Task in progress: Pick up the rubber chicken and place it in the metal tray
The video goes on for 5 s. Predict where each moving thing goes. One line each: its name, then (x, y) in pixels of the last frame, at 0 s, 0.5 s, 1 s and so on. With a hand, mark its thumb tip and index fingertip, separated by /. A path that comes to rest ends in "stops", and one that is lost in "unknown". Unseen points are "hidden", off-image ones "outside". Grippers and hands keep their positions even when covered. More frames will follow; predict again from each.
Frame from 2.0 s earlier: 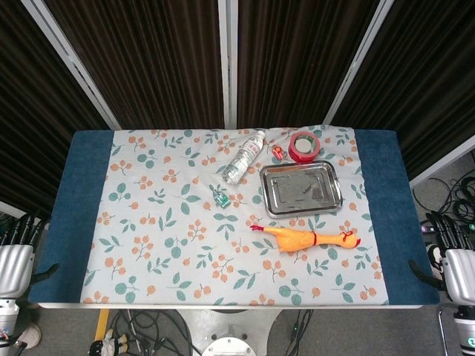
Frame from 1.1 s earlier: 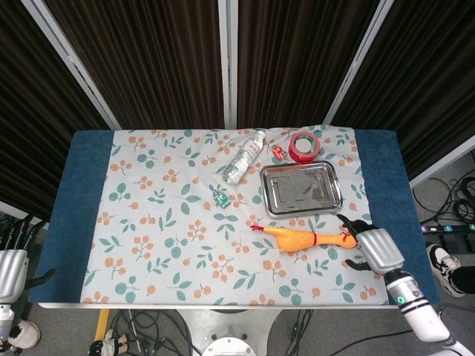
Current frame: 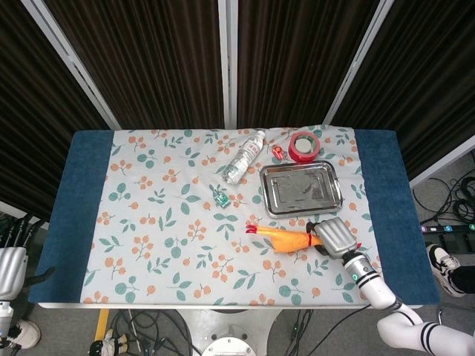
orange rubber chicken: (300, 240) (276, 219) (226, 203) (191, 194) (187, 191) (184, 193) (185, 193) (188, 191) (192, 189) (191, 191) (190, 193)
left robot hand: (54, 268)/(42, 220) (98, 237)/(88, 185) (141, 221)/(136, 165) (168, 217)/(167, 162) (171, 213)/(167, 159) (169, 209)/(164, 166) (170, 204)/(163, 179) (172, 202)/(160, 176) (174, 201)/(159, 156) (172, 207)/(160, 158) (173, 210)/(164, 163)
right robot hand: (315, 245)/(307, 231) (295, 224)/(282, 205) (249, 205)/(233, 186) (211, 198)/(197, 179) (205, 199)/(192, 178) (202, 201)/(192, 180) stops

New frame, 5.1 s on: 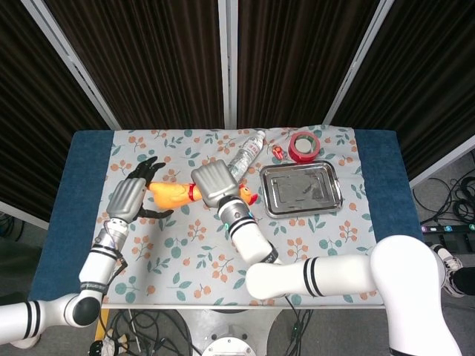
orange rubber chicken: (189, 194) (189, 193) (189, 193) (194, 189) (195, 190) (187, 194) (189, 195) (196, 194) (231, 191) (280, 188) (298, 186)
left robot hand: (174, 211)/(165, 164) (171, 205)/(164, 179) (169, 205)/(160, 176) (170, 204)/(156, 158) (165, 210)/(160, 159) (171, 209)/(167, 164) (171, 206)/(165, 179) (169, 206)/(160, 168) (158, 207)/(142, 162) (138, 212)/(121, 166) (133, 211)/(114, 166)
right robot hand: (203, 200)/(194, 182) (204, 201)/(195, 182) (206, 201)/(197, 182) (211, 196)/(203, 179) (210, 197)/(202, 180) (203, 202)/(194, 184) (205, 203)/(196, 185) (215, 202)/(206, 184) (251, 199)/(242, 182) (295, 197)/(291, 182) (311, 195)/(309, 181)

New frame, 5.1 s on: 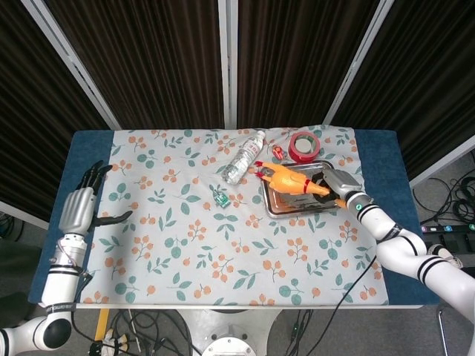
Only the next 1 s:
orange rubber chicken: (301, 185) (303, 192) (302, 197)
left robot hand: (132, 211)/(112, 166) (129, 210)/(108, 165) (109, 216)/(93, 168)
right robot hand: (314, 195)/(312, 181) (323, 201)/(319, 171) (339, 202)/(333, 160)

